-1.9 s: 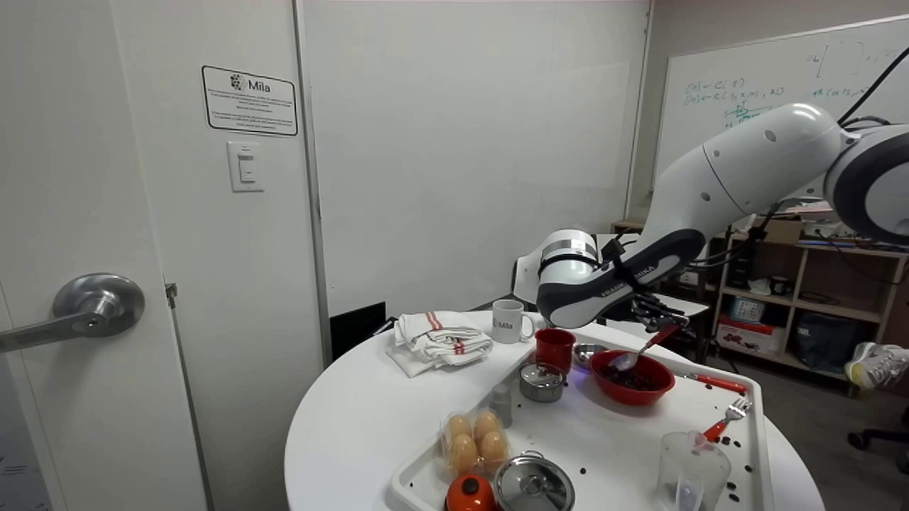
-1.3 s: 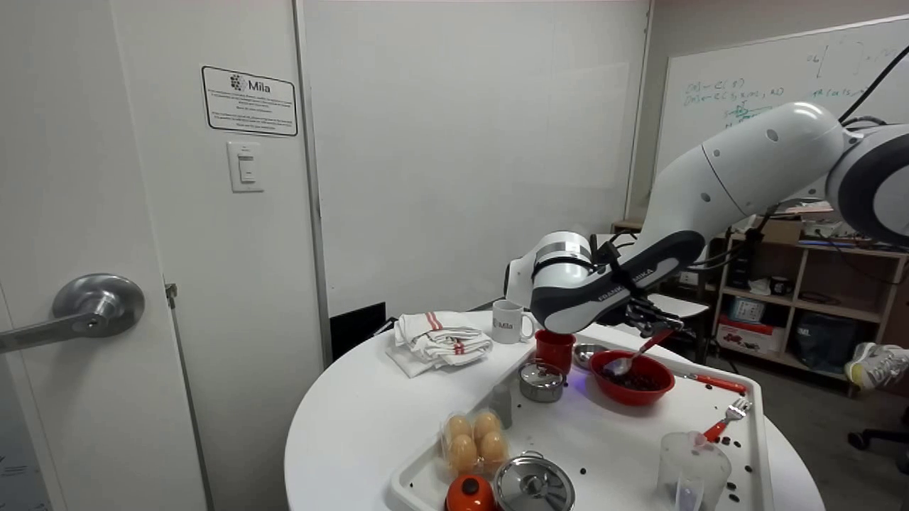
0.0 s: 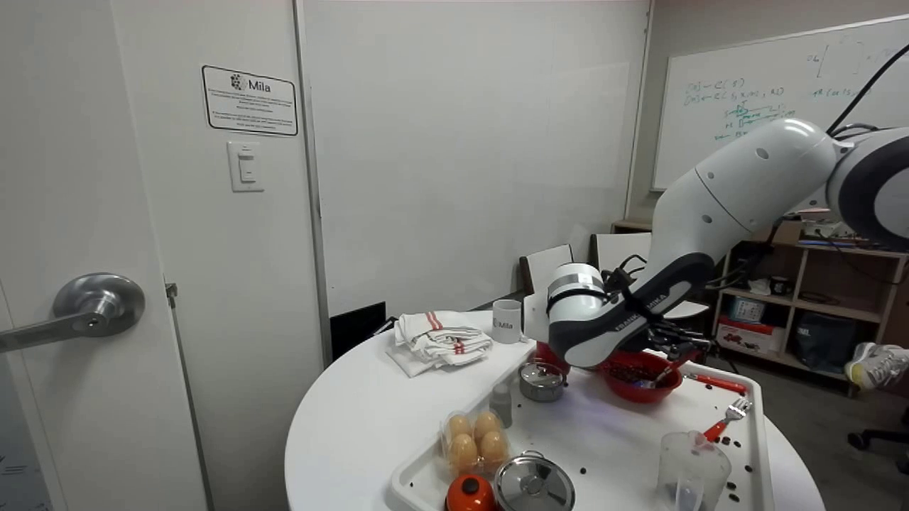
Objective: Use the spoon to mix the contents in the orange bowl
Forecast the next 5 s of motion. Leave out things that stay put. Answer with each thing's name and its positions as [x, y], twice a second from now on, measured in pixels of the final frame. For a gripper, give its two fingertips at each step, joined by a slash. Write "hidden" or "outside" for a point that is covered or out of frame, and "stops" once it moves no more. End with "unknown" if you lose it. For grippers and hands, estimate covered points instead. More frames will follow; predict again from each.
metal spoon with red handle: [666, 372] [687, 356] [682, 353] [663, 356] [652, 361] [665, 364] [672, 359] [661, 349] [653, 336] [635, 330] [617, 324]
orange-red bowl of beans: [641, 376] [658, 368] [657, 366] [647, 369] [639, 371] [644, 370] [653, 366] stops
gripper: [701, 338]/[707, 344] [732, 324]/[735, 330] [728, 316]/[731, 321] [701, 321]/[704, 327] [685, 328]/[690, 334] [709, 336]/[714, 342] [711, 327]/[715, 333] [698, 320]/[701, 326] [704, 304]/[707, 311] [674, 297]/[675, 304] [659, 294]/[659, 301]

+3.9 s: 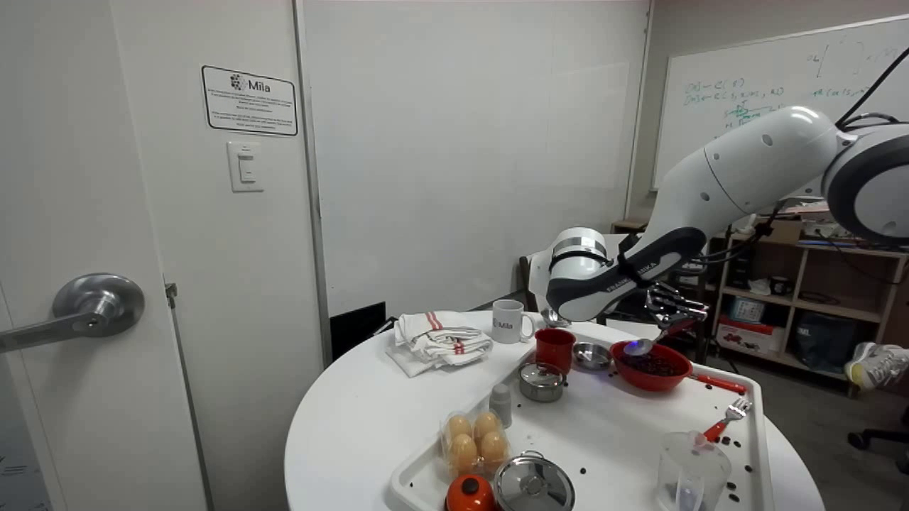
metal spoon with red handle: [658, 338] [640, 332] [622, 325] [607, 322] [639, 354] [671, 386] [696, 414] [671, 408] [646, 403] [622, 399] [618, 400]
gripper: [702, 308]/[705, 314] [686, 300]/[687, 308] [660, 289]/[661, 297] [657, 319]/[655, 325] [671, 354]/[668, 359] [756, 404]/[758, 410] [768, 412]/[771, 419] [744, 405]/[746, 411] [705, 404]/[706, 410] [677, 409]/[677, 415] [669, 407]/[669, 421]

